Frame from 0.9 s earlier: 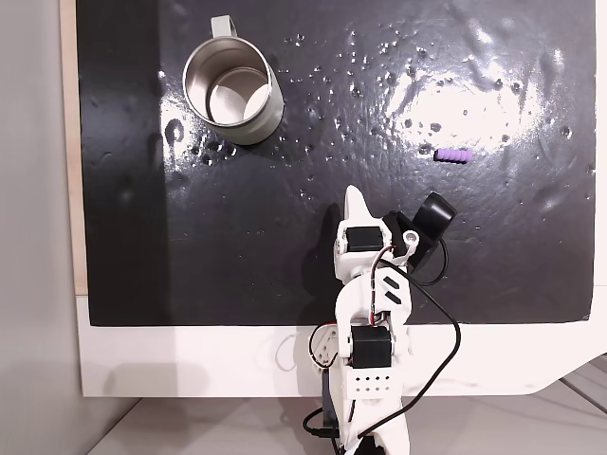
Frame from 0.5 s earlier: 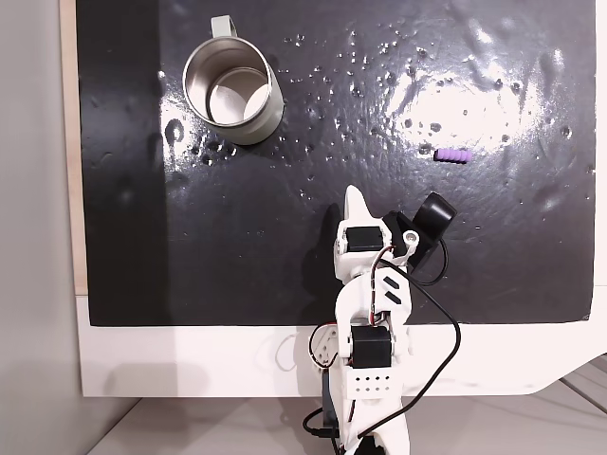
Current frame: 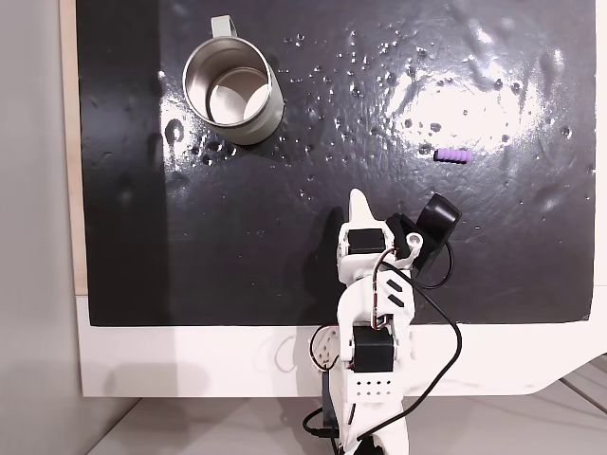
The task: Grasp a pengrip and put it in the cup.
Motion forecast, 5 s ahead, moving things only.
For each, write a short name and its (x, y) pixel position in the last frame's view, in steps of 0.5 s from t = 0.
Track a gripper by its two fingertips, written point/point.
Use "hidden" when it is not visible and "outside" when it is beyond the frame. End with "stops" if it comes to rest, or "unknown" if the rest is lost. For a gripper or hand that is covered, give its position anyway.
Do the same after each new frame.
purple pen grip: (453, 155) (453, 155) (453, 155) (453, 155) (453, 155) (453, 155) (453, 155) (453, 155) (454, 157) (457, 159) (479, 166)
gripper: (365, 195)/(365, 195) (384, 190)/(384, 190) (422, 191)/(422, 191) (458, 189)/(459, 185) (463, 189)/(461, 156) (472, 188)/(473, 153) (462, 172)/(467, 138) (457, 170)/(462, 138) (458, 167)/(458, 164) (461, 163)/(461, 161) (483, 181)/(484, 178)

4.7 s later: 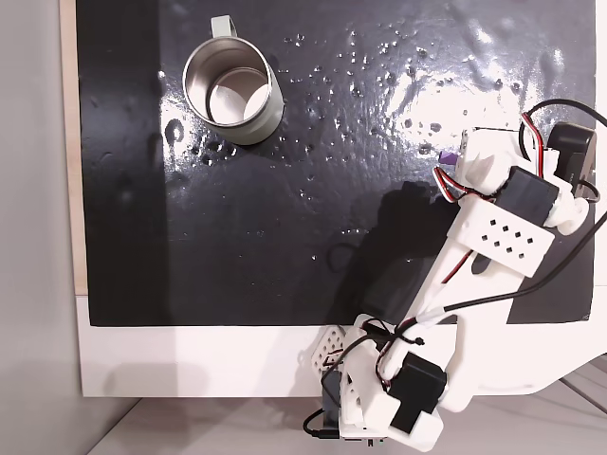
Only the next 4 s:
purple pen grip: (459, 160) (493, 170) (489, 150) (420, 88) (335, 40) (282, 20) hidden hidden hidden
gripper: (468, 165)/(468, 163) (504, 186)/(505, 184) (517, 158)/(518, 156) (424, 87)/(425, 84) (349, 44)/(349, 41) (257, 20)/(257, 18) (209, 59)/(208, 57) (208, 60)/(195, 22) (207, 60)/outside

